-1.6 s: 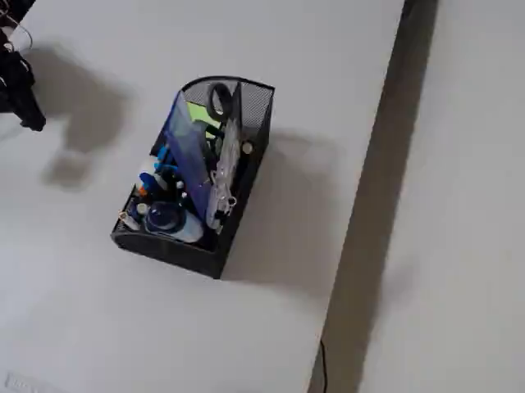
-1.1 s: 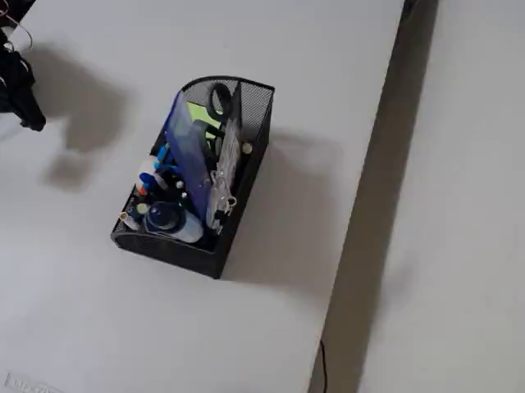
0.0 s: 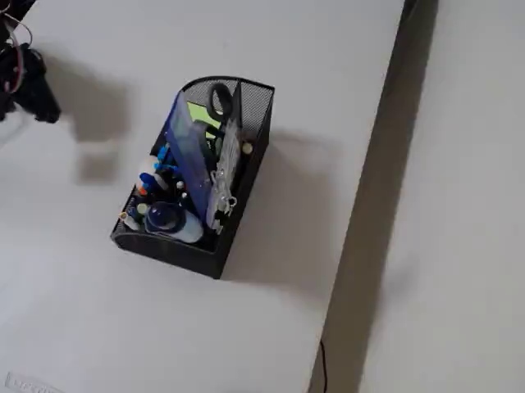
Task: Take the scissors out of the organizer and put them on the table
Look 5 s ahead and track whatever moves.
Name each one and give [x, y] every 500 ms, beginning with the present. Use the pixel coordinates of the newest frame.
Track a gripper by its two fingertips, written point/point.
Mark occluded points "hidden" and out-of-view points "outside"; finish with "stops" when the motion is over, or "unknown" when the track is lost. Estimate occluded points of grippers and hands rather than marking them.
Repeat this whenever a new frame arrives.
black-handled scissors: [215, 131] [215, 131] [215, 131] [215, 131] [215, 131] [216, 130] [217, 129] [170, 92] [123, 54] [75, 16] [67, 34]
black robot gripper: [52, 122]/[58, 115] [70, 112]/[77, 104] [89, 103]/[96, 92] [134, 114]/[142, 101] [197, 138]/[208, 124] [211, 145]/[220, 133] [213, 147]/[219, 139] [156, 103]/[161, 94] [98, 58]/[103, 50] [41, 13]/[45, 5] [40, 36]/[45, 28]

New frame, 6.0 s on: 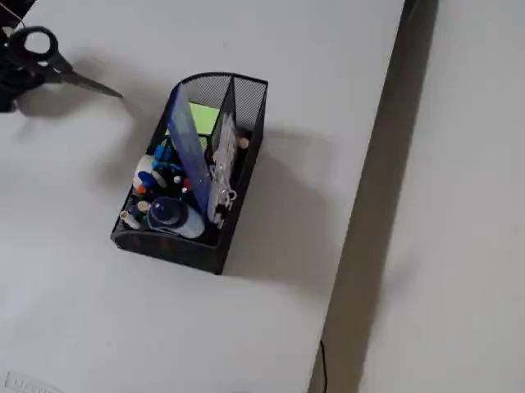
black-handled scissors: [51, 70] [71, 162] [66, 171] stops
black robot gripper: [39, 82]/[44, 74] [68, 120]/[75, 117] [48, 80]/[54, 76] [43, 79]/[49, 74] [48, 104]/[55, 99] [52, 119]/[58, 114] stops

